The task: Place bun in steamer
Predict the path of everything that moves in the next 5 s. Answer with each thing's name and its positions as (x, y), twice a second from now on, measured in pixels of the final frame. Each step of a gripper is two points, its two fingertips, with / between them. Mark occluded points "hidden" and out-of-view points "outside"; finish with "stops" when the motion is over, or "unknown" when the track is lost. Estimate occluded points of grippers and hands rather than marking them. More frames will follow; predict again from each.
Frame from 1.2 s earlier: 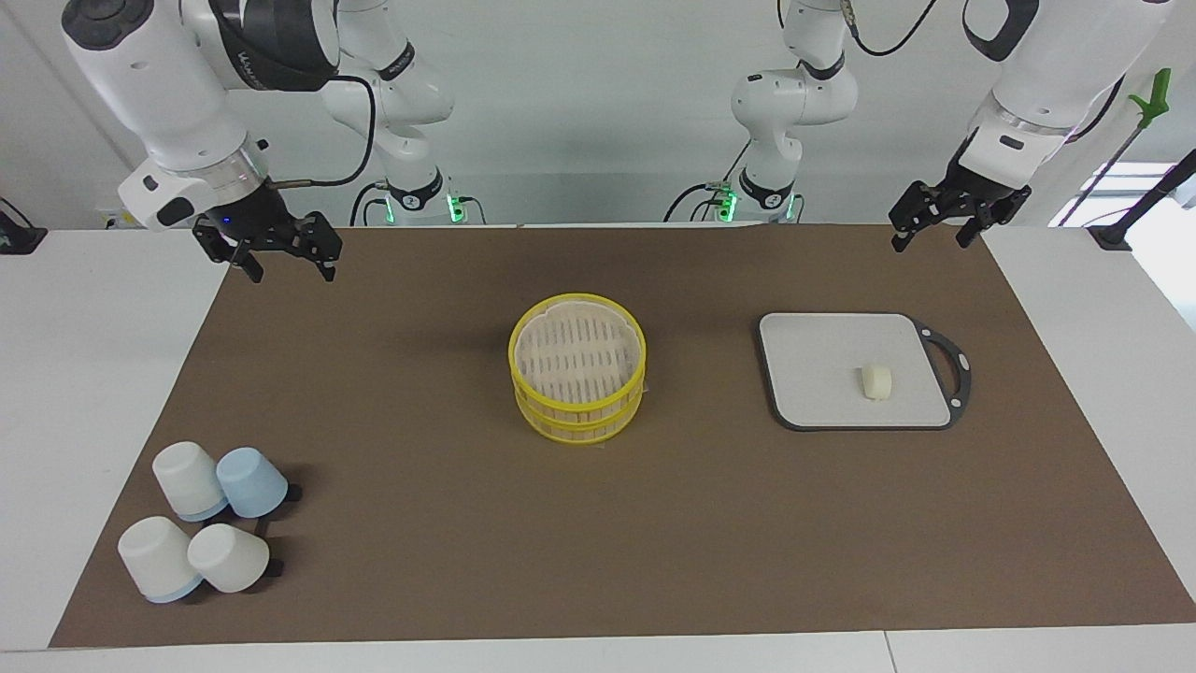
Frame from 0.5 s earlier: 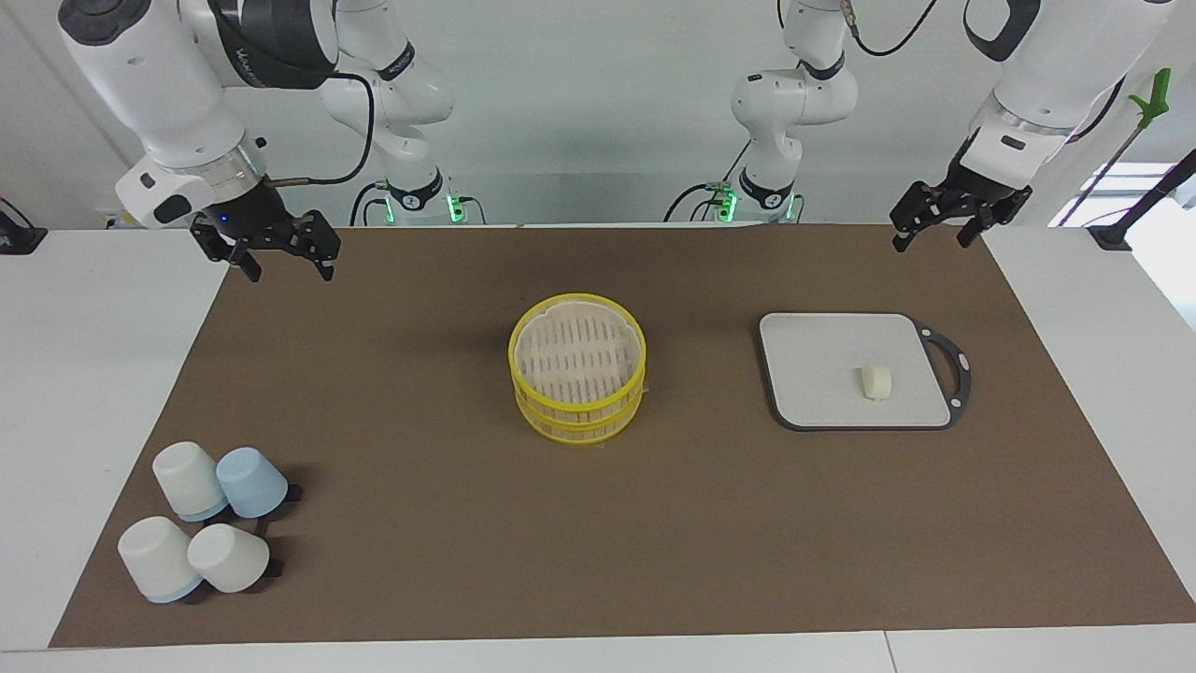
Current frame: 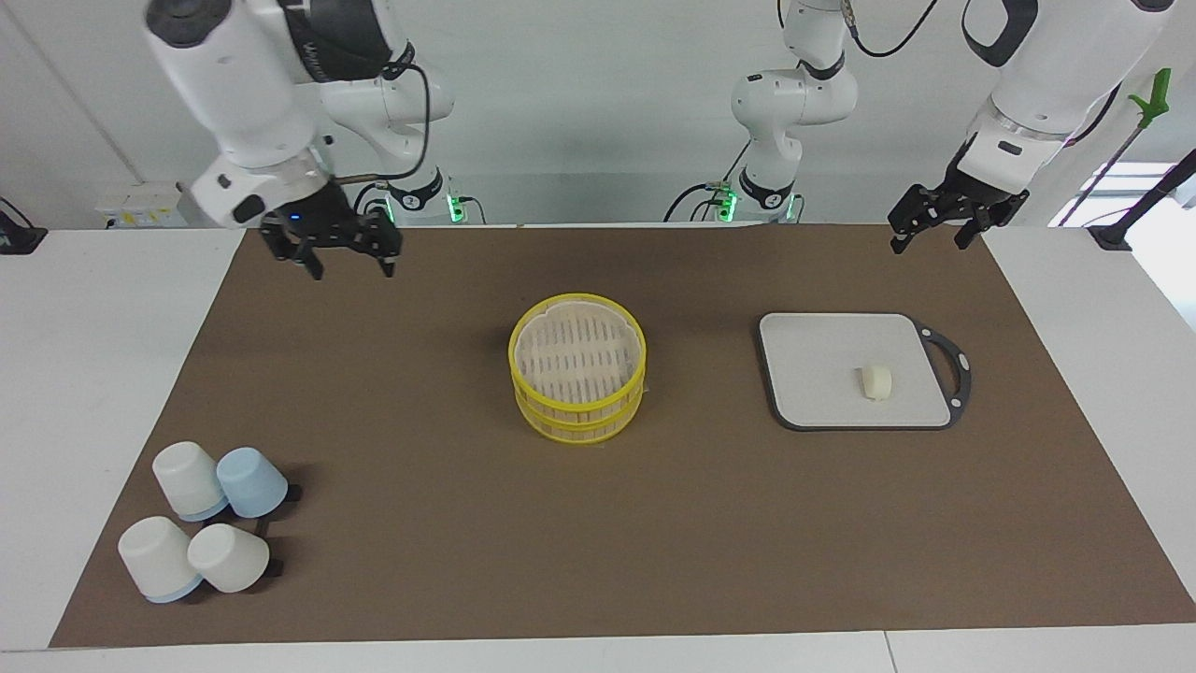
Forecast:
yellow-rimmed steamer lid: (577, 357) (577, 357) (577, 357) (577, 357) (577, 357) (535, 349) (388, 338) (220, 348) (226, 348) (246, 346) (309, 339)
small white bun: (875, 381) (875, 381) (875, 381) (875, 382) (879, 383) (870, 377) (800, 358) (676, 349) (594, 372) stops
robot's left gripper: (898, 251)/(957, 246) (879, 310)/(934, 309) (859, 365)/(909, 367) (854, 379)/(896, 381) (870, 383)/(879, 384) (874, 376)/(879, 376) (786, 357)/(793, 355) (616, 344)/(623, 342) (581, 376)/(595, 373) (568, 377)/(613, 365) (631, 349)/(680, 334)
robot's right gripper: (452, 272)/(515, 276) (565, 325)/(623, 328) (615, 339)/(669, 342) (613, 348)/(664, 350) (629, 350)/(646, 350) (631, 345)/(637, 345) (450, 308)/(457, 307) (269, 306)/(275, 304) (304, 308)/(310, 306) (307, 309)/(313, 307) (404, 311)/(410, 309)

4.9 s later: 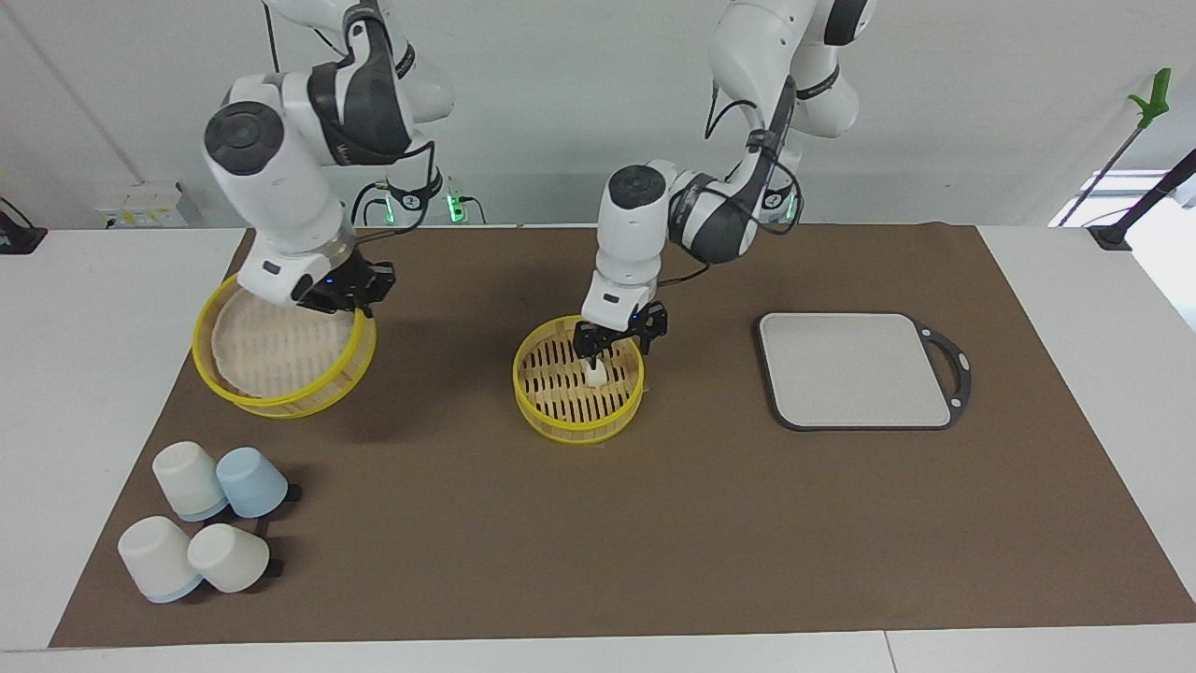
yellow-rimmed steamer lid: (284, 342) (377, 332) (555, 352) (579, 355) stops
robot's left gripper: (594, 367)/(642, 353) (768, 297)/(821, 285) (865, 261)/(921, 254) (865, 252)/(922, 248) (869, 248)/(927, 244) (871, 245)/(930, 241) (873, 245)/(932, 242) stops
robot's right gripper: (364, 312)/(370, 311) (537, 319)/(542, 319) (637, 358)/(642, 358) (641, 360)/(646, 360) (633, 364)/(654, 365) (561, 361)/(618, 367) (335, 295)/(403, 293) (252, 277)/(319, 270) (278, 266)/(346, 261) (274, 276)/(341, 272) (270, 275)/(338, 271)

